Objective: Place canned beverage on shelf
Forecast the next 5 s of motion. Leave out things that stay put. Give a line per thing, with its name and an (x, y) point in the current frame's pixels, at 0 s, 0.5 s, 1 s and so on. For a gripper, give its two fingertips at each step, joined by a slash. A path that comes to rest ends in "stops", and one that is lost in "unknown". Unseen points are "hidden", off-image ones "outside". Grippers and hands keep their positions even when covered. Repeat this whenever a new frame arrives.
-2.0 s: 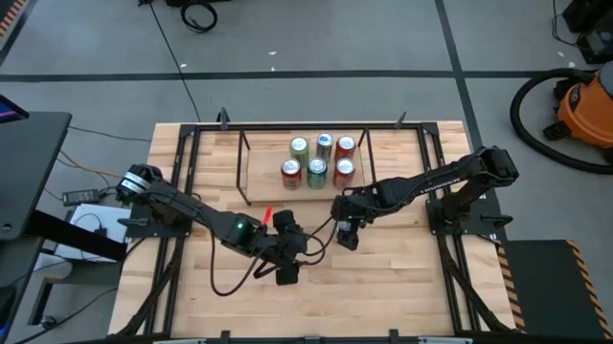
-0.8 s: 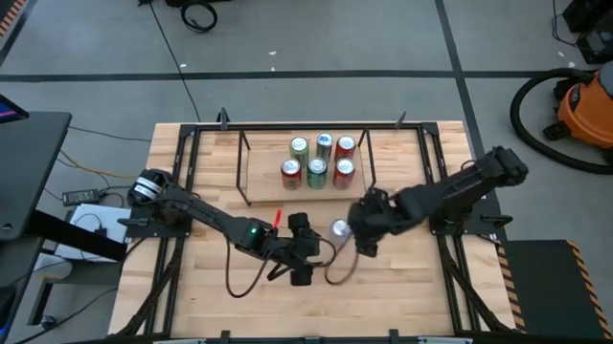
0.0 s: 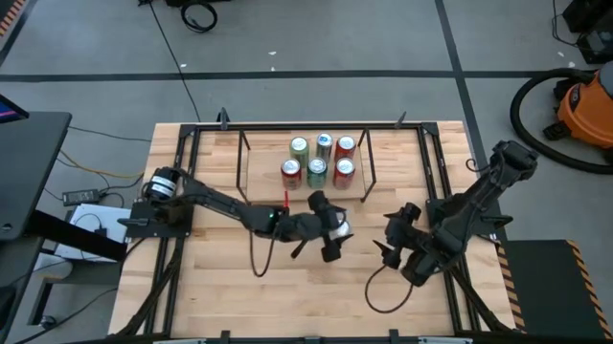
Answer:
silver soda can: (339, 232) (339, 232) (339, 232) (339, 232) (322, 222) (287, 194) (271, 171) (265, 153) (264, 149) (268, 153) (269, 153)
robot's left gripper: (346, 210)/(353, 234) (352, 211)/(356, 237) (347, 211)/(352, 236) (346, 217)/(349, 236) (331, 208)/(333, 229) (290, 180)/(292, 202) (278, 154)/(281, 174) (271, 136)/(275, 153) (271, 133)/(274, 149) (275, 138)/(278, 153) (274, 138)/(278, 155)

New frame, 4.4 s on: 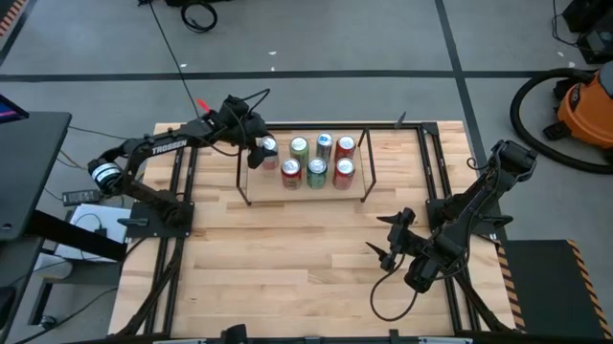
robot's left gripper: (274, 138)/(277, 153) (274, 137)/(278, 153) (276, 134)/(281, 154) (267, 127)/(276, 146) (264, 134)/(278, 150) (266, 136)/(279, 153) (269, 133)/(281, 152) (264, 134)/(277, 152) (264, 137)/(276, 155) (267, 139)/(274, 154) (271, 137)/(270, 155)

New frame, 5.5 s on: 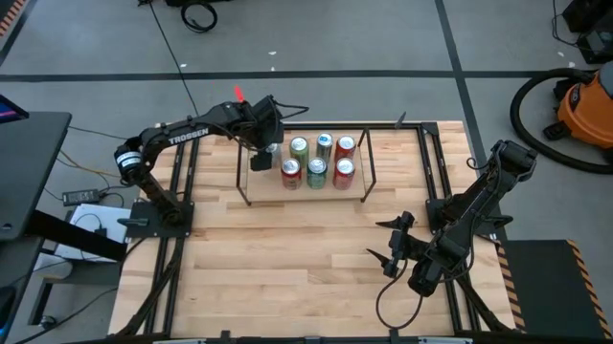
robot's left gripper: (271, 138)/(272, 157) (271, 141)/(274, 163) (265, 142)/(278, 159) (259, 143)/(277, 157) (259, 144)/(276, 155) (265, 143)/(273, 157) stops

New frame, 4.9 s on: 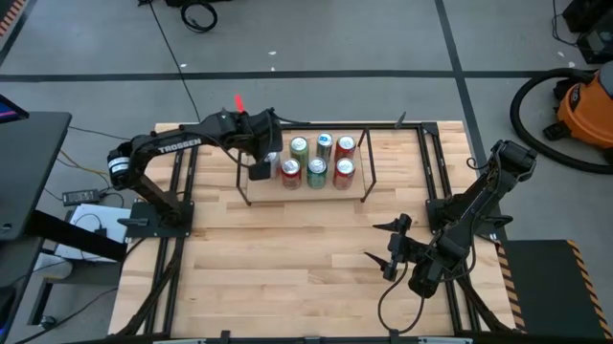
robot's left gripper: (268, 141)/(270, 164) (269, 141)/(271, 164) (266, 135)/(268, 157) (271, 146)/(275, 169) (291, 180)/(290, 200) (275, 185)/(275, 200) (264, 183)/(265, 197) (256, 186)/(257, 199) (243, 183)/(244, 196) (230, 180)/(231, 194) (231, 196)/(229, 210)
robot's right gripper: (365, 252)/(373, 226) (365, 252)/(373, 226) (365, 252)/(373, 226) (370, 243)/(380, 218) (365, 229)/(373, 206) (365, 218)/(368, 194) (375, 203)/(377, 180) (385, 195)/(388, 173) (391, 190)/(395, 170) (391, 183)/(397, 165) (386, 183)/(393, 169)

